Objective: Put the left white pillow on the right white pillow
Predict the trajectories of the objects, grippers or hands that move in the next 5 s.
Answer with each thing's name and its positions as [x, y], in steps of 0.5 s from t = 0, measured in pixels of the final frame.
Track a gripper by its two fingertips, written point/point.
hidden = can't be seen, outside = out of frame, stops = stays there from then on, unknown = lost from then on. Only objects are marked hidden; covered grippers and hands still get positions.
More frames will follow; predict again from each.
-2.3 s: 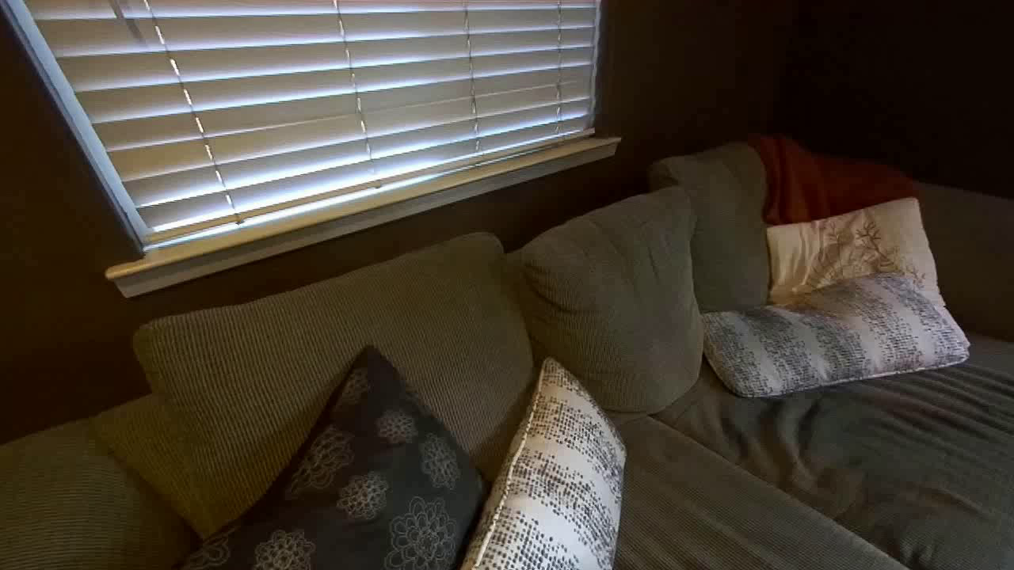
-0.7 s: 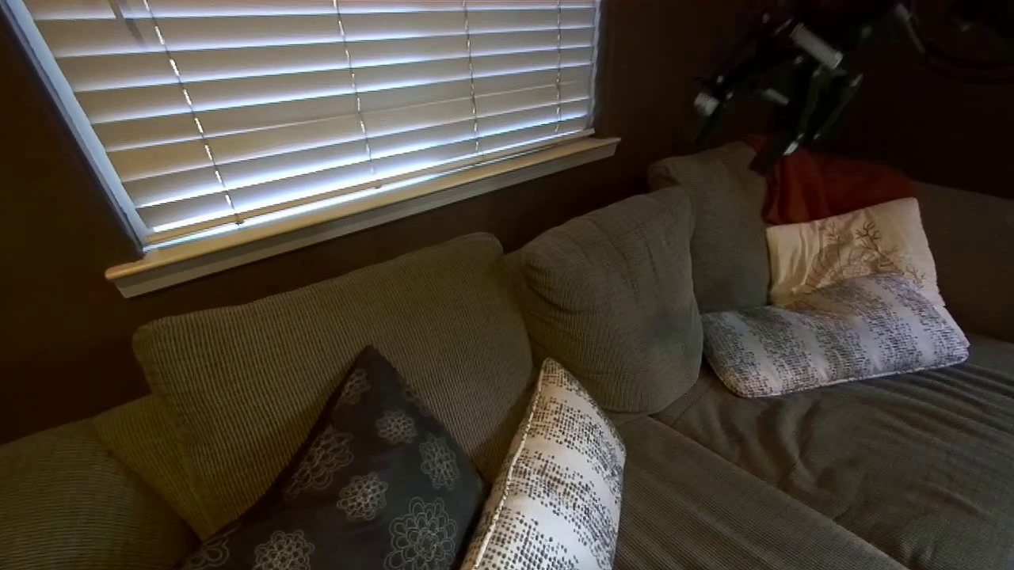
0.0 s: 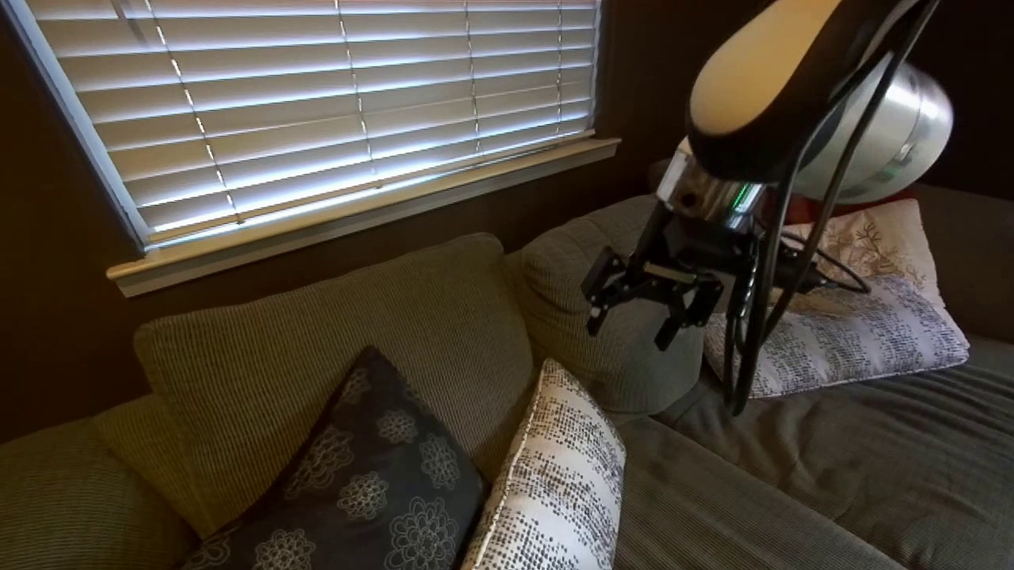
white pillow with dark dotted pattern: [553, 500] [553, 500] [553, 500] [553, 500] [553, 500] [553, 500] [553, 500] [552, 500] [548, 499] [553, 491] [601, 473]
gripper: [657, 345]/[594, 332] [646, 357]/[584, 346] [640, 384]/[582, 376] [608, 416]/[557, 415] [574, 432]/[526, 437] [562, 434]/[514, 437] [563, 439]/[524, 441] [554, 438]/[538, 440] [549, 426]/[540, 427] [558, 392]/[550, 392] [593, 359]/[584, 358]

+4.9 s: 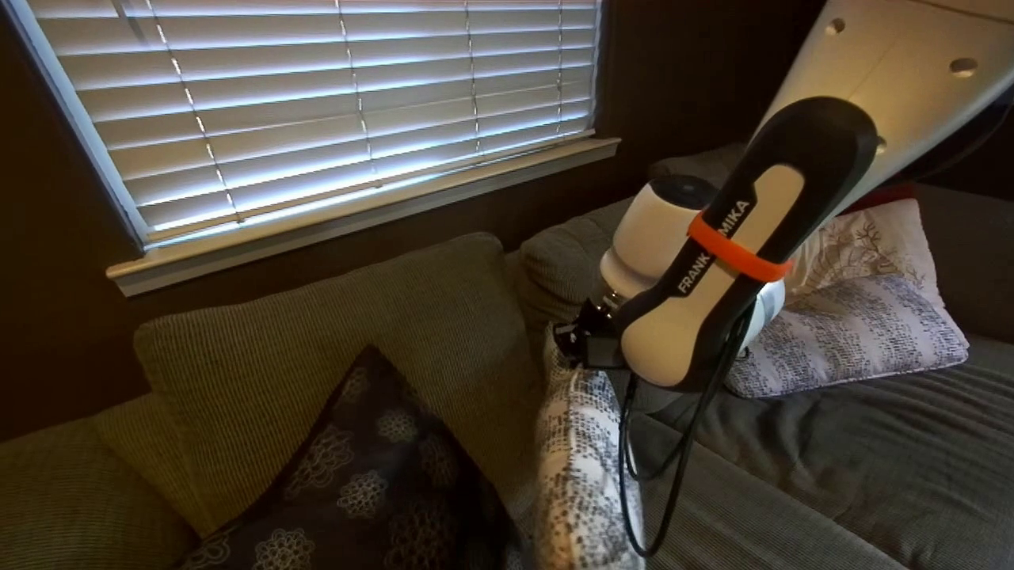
white pillow with dark dotted pattern: [585, 480] [647, 453] [678, 408] [676, 383] [730, 402] [797, 463] stops
gripper: [581, 365]/[573, 364] [624, 340]/[614, 338] [685, 289]/[675, 286] [700, 265]/[691, 261] [742, 252]/[732, 247] [803, 250]/[793, 246] [837, 305]/[810, 295] [872, 337]/[815, 317] [861, 347]/[798, 325] [854, 380]/[793, 362] [855, 420]/[796, 406]

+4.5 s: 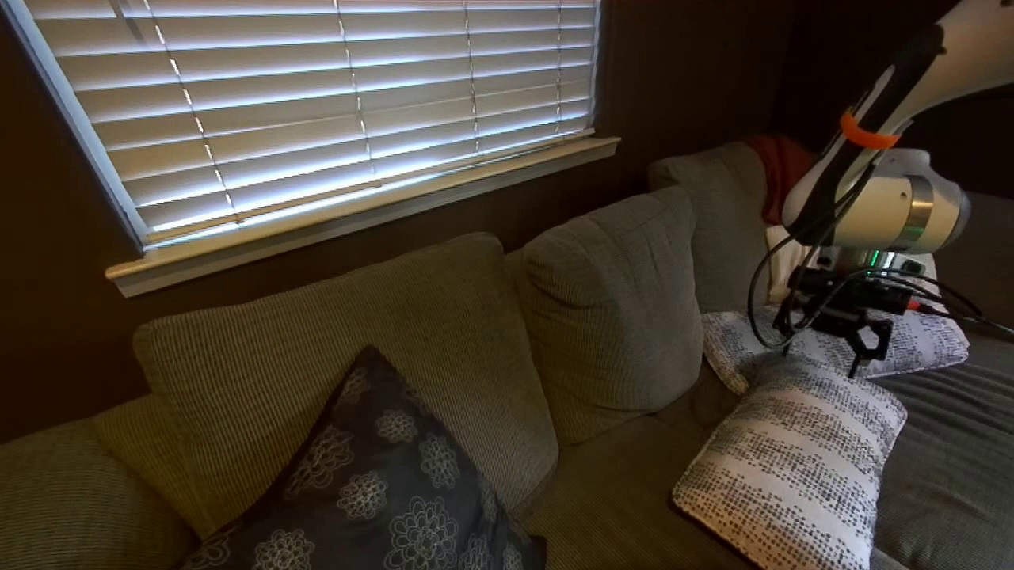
gripper: [852, 377]/[791, 358] [857, 419]/[797, 405] [829, 431]/[785, 422] [817, 432]/[801, 429] [807, 422]/[807, 422] [787, 387]/[787, 387] [795, 383]/[780, 379] [823, 405]/[780, 394] [825, 411]/[790, 403] [806, 407]/[800, 405] [801, 398]/[799, 398]

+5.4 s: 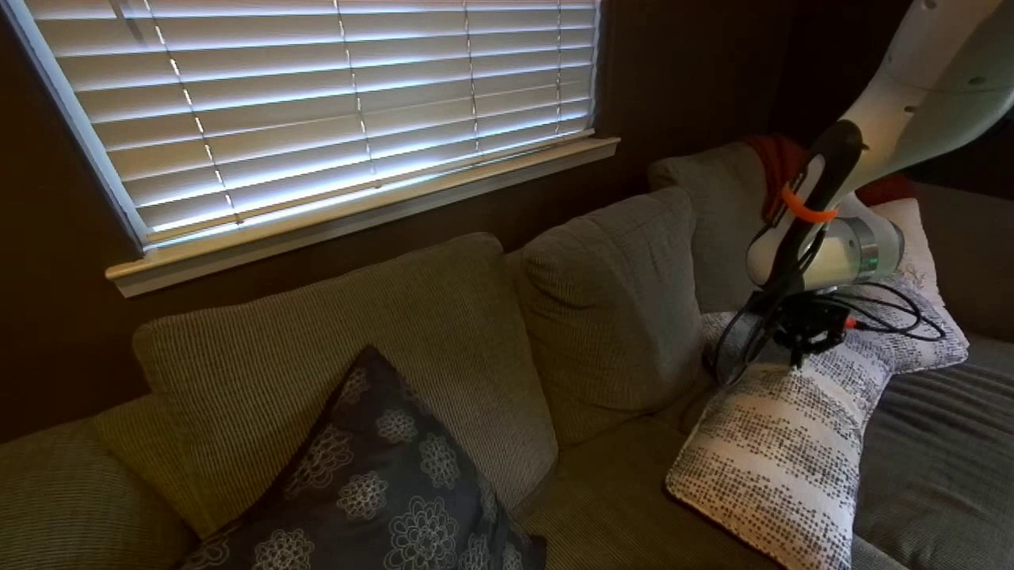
white pillow with dark dotted pattern: [781, 439] [796, 367] [843, 299] [839, 290] [833, 295] [815, 277] [804, 259] [796, 281] [791, 293] stops
gripper: [800, 367]/[798, 366] [813, 306]/[811, 305] [866, 241]/[864, 241] [867, 229]/[865, 229] [857, 246]/[855, 245] [835, 219]/[834, 218] [825, 202]/[824, 201] [818, 207]/[815, 206] [810, 204]/[788, 194] [799, 232]/[755, 224] [786, 259]/[741, 258]

